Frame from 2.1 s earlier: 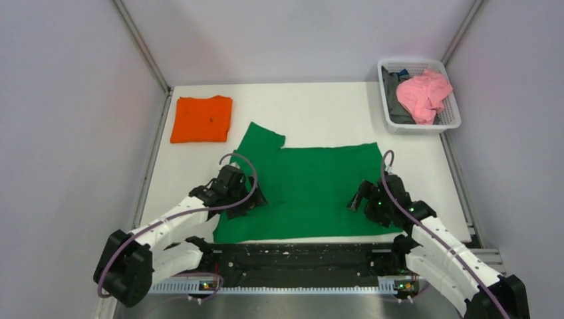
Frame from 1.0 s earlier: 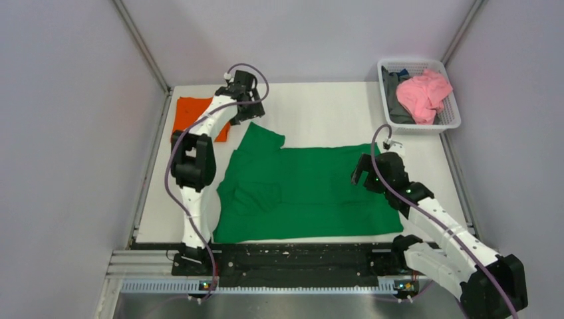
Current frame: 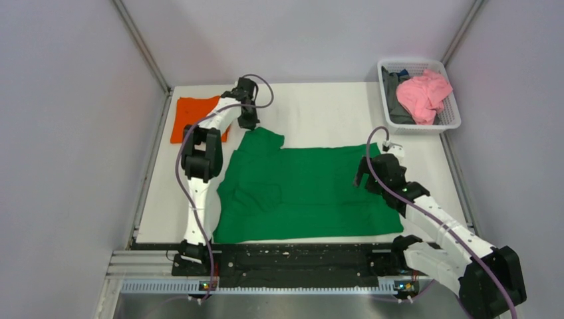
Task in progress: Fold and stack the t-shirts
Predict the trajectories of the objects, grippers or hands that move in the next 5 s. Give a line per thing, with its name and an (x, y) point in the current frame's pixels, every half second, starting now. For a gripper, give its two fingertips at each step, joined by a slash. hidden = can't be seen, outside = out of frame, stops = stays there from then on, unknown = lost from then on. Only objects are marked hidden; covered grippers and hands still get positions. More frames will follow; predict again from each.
green t-shirt: (306, 189) (306, 190) (306, 192) (306, 192) (306, 193) (308, 196) (308, 203) (308, 206) (308, 204) (309, 200) (318, 179)
robot's left gripper: (253, 129)/(253, 129) (258, 136)/(258, 136) (260, 146)/(260, 146) (260, 145)/(260, 145) (258, 146)/(258, 146) (249, 159)/(249, 159) (240, 185)/(240, 185) (234, 214)/(236, 213) (230, 223)/(249, 211) (258, 198)/(276, 185) (290, 128)/(306, 117)
robot's right gripper: (356, 177)/(381, 184) (361, 148)/(384, 155) (362, 137)/(377, 141) (370, 144)/(380, 148) (375, 149)/(376, 149) (382, 148)/(382, 148) (385, 157)/(385, 157) (386, 174)/(389, 175) (376, 170)/(400, 180) (338, 182)/(360, 185) (324, 208)/(345, 207)

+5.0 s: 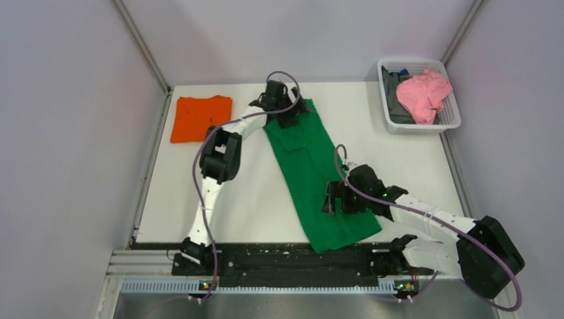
green t-shirt: (319, 177) (316, 160) (316, 159) (316, 159) (316, 161) (316, 162) (316, 158) (316, 143) (315, 136) stops
robot's left gripper: (295, 124)/(311, 112) (316, 103)/(323, 88) (306, 105)/(321, 92) (274, 195)/(292, 190) (284, 219)/(287, 218) (288, 226)/(288, 226) (298, 198)/(298, 198) (292, 155)/(292, 155) (286, 135)/(286, 135) (282, 137)/(294, 129) (269, 162)/(287, 153)
robot's right gripper: (322, 211)/(342, 209) (294, 207)/(314, 203) (316, 205)/(340, 199) (342, 207)/(365, 212) (352, 217)/(362, 220) (345, 228)/(345, 228) (334, 207)/(335, 207) (346, 162)/(346, 162) (344, 139)/(344, 139) (339, 133)/(351, 139) (342, 156)/(359, 163)

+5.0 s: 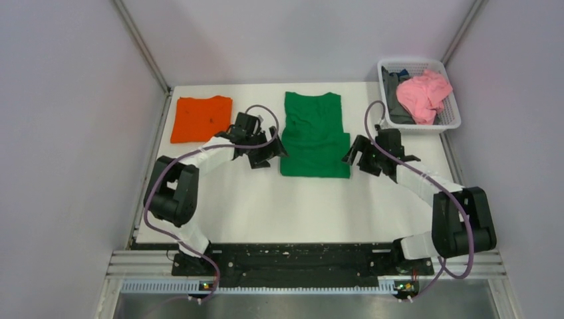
green t-shirt: (315, 136) (315, 136) (316, 134) (309, 155) (305, 160) (304, 154) (303, 148) (302, 139) (302, 138) (301, 139) (300, 150)
robot's left gripper: (270, 165)/(288, 156) (283, 175)/(289, 172) (290, 171)/(290, 171) (282, 195)/(282, 195) (275, 184)/(275, 184) (275, 150)/(275, 150) (274, 128)/(274, 128) (274, 118)/(278, 113) (269, 118)/(284, 108) (285, 124)/(298, 113) (273, 149)/(289, 138)
robot's right gripper: (342, 160)/(359, 167) (345, 174)/(354, 178) (345, 175)/(347, 176) (348, 189)/(348, 189) (340, 172)/(340, 172) (338, 150)/(338, 150) (337, 130)/(337, 130) (335, 120)/(336, 122) (330, 114)/(345, 122) (306, 144)/(320, 151) (309, 162)/(323, 167)

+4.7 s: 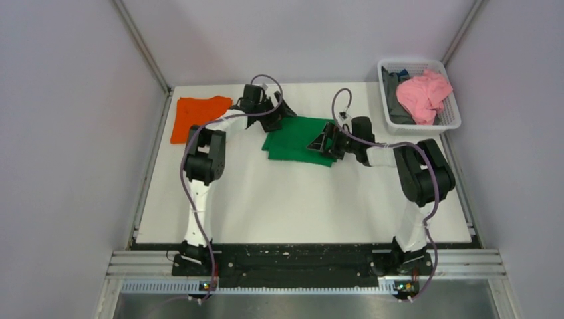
green t-shirt: (300, 141) (300, 158) (301, 165) (303, 162) (285, 150) (256, 131) (225, 108) (216, 101) (209, 106) (205, 114) (204, 116)
robot's left gripper: (281, 127)/(295, 116) (270, 157)/(288, 147) (261, 171)/(281, 162) (281, 168)/(290, 165) (276, 153)/(276, 153) (231, 120)/(231, 120) (212, 91)/(212, 91) (206, 86)/(206, 86) (191, 90)/(191, 90) (180, 112)/(180, 112) (162, 112)/(184, 109)
robot's right gripper: (307, 148)/(320, 154) (313, 168)/(328, 174) (336, 158)/(356, 162) (350, 166)/(373, 172) (360, 165)/(385, 172) (363, 165)/(388, 173) (364, 166)/(389, 174) stops

